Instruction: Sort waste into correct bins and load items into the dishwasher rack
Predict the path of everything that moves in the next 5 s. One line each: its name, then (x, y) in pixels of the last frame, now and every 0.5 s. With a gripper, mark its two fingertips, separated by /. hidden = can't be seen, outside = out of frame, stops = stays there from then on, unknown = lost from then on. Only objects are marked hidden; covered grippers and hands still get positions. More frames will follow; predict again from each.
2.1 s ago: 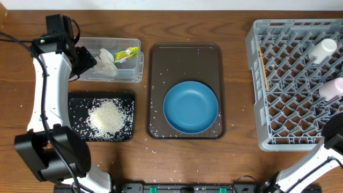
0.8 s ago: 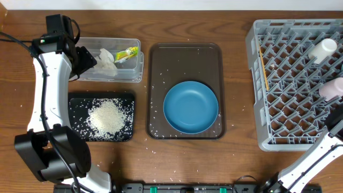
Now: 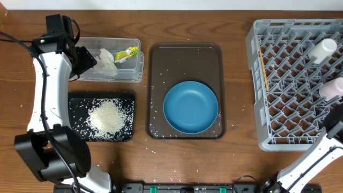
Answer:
right gripper: outside outside outside outside outside outside (314, 17)/(312, 7) (217, 35)/(223, 19) (166, 71)/(167, 56) (160, 86)/(169, 76) (155, 102)/(172, 96)

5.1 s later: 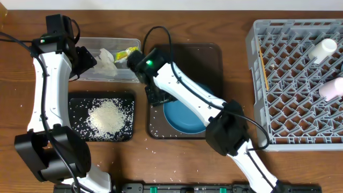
blue plate: (191, 107) (191, 107) (195, 102) (232, 52) (269, 23) (265, 20) (275, 26) (285, 35) (285, 51) (285, 61) (285, 61)
right gripper: (154, 105)/(173, 100) (162, 113)/(173, 110) (163, 109)/(172, 107) (209, 51)/(215, 48) (259, 19)/(264, 16) (261, 16)/(266, 15) (272, 22)/(276, 22) (285, 31)/(289, 32) (297, 40)/(304, 45) (298, 56)/(305, 59) (282, 81)/(286, 74)

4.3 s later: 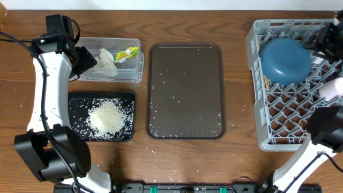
right gripper: (304, 46)/(312, 53) (288, 71)/(294, 68) (272, 96)/(275, 83) (268, 121)/(280, 106) (279, 140)/(312, 134) (269, 131)/(301, 127) (252, 111)/(282, 109) (250, 108)/(284, 105) (251, 110)/(285, 107) stops

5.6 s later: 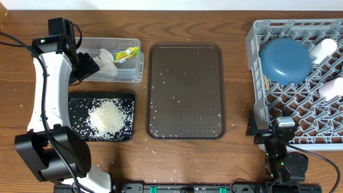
left gripper: (90, 74)/(99, 68) (98, 104)/(117, 91) (98, 127)/(121, 118) (95, 134)/(121, 126) (90, 123)/(118, 115) (89, 115)/(118, 108) (90, 112)/(120, 108) stops

